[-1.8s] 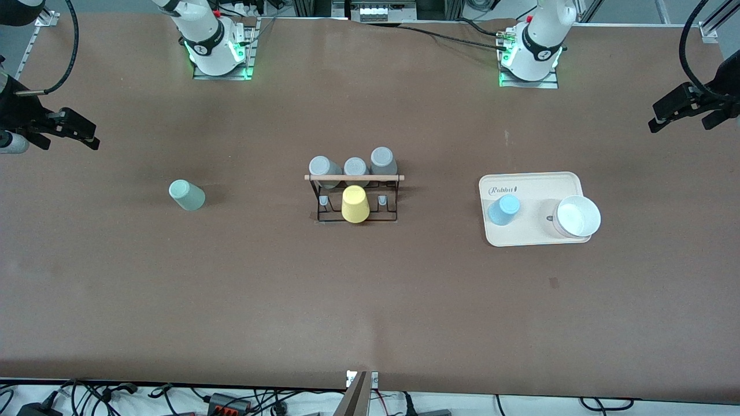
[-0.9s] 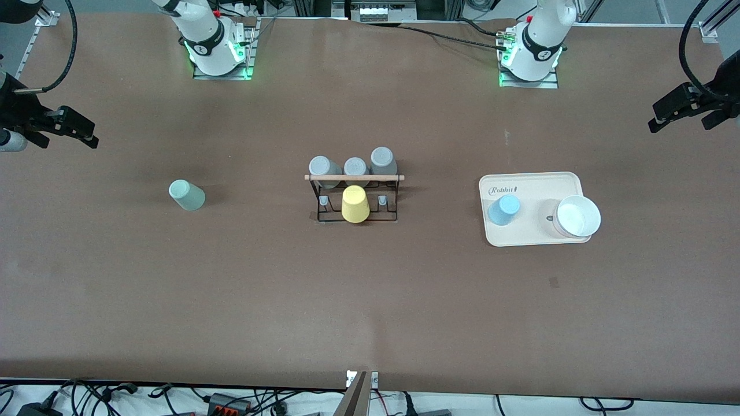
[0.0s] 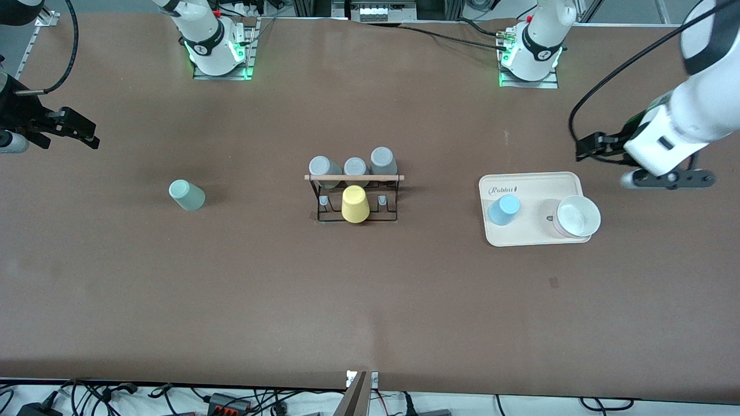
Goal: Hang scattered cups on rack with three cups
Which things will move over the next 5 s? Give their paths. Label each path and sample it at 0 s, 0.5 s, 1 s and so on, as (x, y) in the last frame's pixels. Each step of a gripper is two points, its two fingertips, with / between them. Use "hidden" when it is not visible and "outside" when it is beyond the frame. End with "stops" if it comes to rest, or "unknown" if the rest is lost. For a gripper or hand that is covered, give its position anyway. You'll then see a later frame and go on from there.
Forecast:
blue cup: (503, 209) (503, 209) (503, 209) (503, 209) (504, 210) (506, 213) (500, 215) (474, 214) (419, 203) (386, 200) hidden
robot's left gripper: (580, 157)/(624, 157) (533, 187)/(571, 185) (504, 199)/(537, 197) (496, 205)/(526, 202) (492, 205)/(520, 202) (495, 204)/(515, 202) (507, 210)/(530, 208) (463, 204)/(486, 198) (402, 193)/(423, 183) (376, 193)/(397, 182) (375, 196)/(395, 186)

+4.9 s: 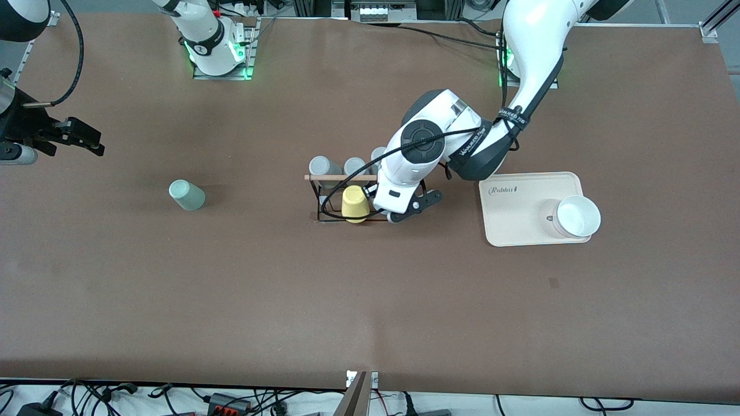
robot's left gripper: (374, 194)/(394, 184) (370, 198)/(389, 188) (369, 200)/(390, 189) (378, 208)/(405, 194) (450, 222)/(483, 203) (509, 223)/(545, 206) (542, 201)/(584, 191) (621, 158)/(667, 156) (638, 140)/(686, 141) (640, 136)/(689, 136) (645, 129)/(695, 129)
robot's right gripper: (56, 152)/(100, 152) (57, 152)/(101, 153) (58, 153)/(102, 154) (60, 154)/(103, 155) (81, 170)/(122, 170) (112, 190)/(149, 189) (148, 195)/(181, 194) (161, 191)/(191, 191) (166, 192)/(196, 191) (168, 191)/(198, 191) (173, 195)/(194, 195)

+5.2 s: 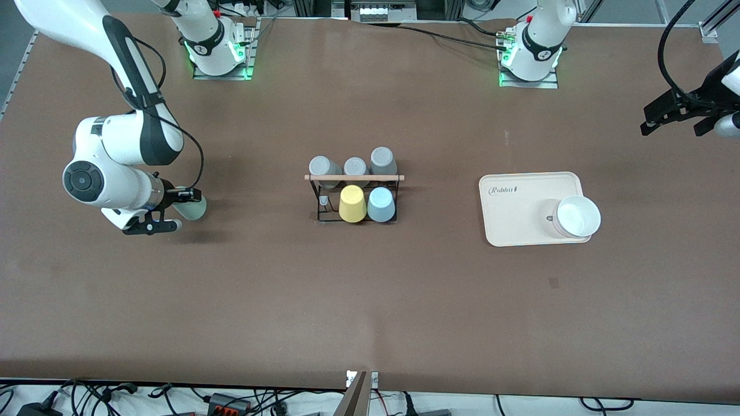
mint green cup: (188, 205) (242, 204) (285, 203) (308, 202) (321, 201) stops
robot's left gripper: (644, 131)/(694, 131) (644, 132)/(694, 132) (644, 132)/(693, 132) (644, 132)/(693, 133) (644, 132)/(693, 133) (643, 132)/(693, 133) (643, 132)/(693, 133) (643, 132)/(693, 133) (645, 134)/(695, 135) (653, 143)/(703, 143) (658, 141)/(708, 140)
robot's right gripper: (173, 199)/(196, 198) (210, 197)/(236, 196) (282, 192)/(307, 197) (305, 188)/(328, 195) (307, 191)/(329, 198) (311, 193)/(333, 201) (306, 198)/(336, 210) (245, 208)/(278, 222) (142, 222)/(180, 230) (42, 213)/(89, 216) (29, 196)/(77, 197)

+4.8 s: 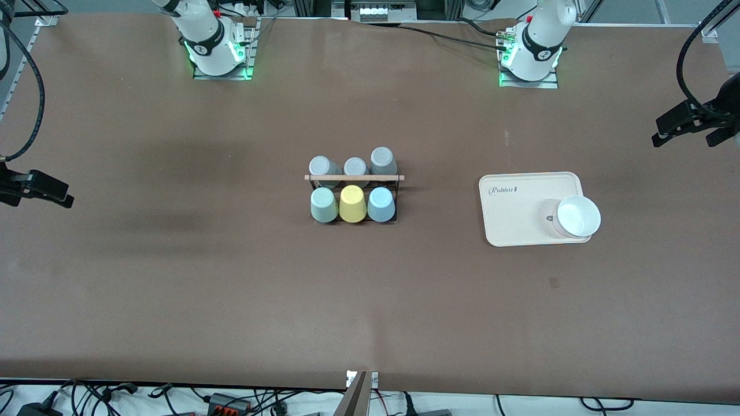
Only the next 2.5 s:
robot's right gripper: (22, 200)/(70, 202) (47, 184)/(92, 185) (57, 168)/(101, 169) (58, 163)/(102, 164) (56, 163)/(99, 164) (54, 159)/(98, 160)

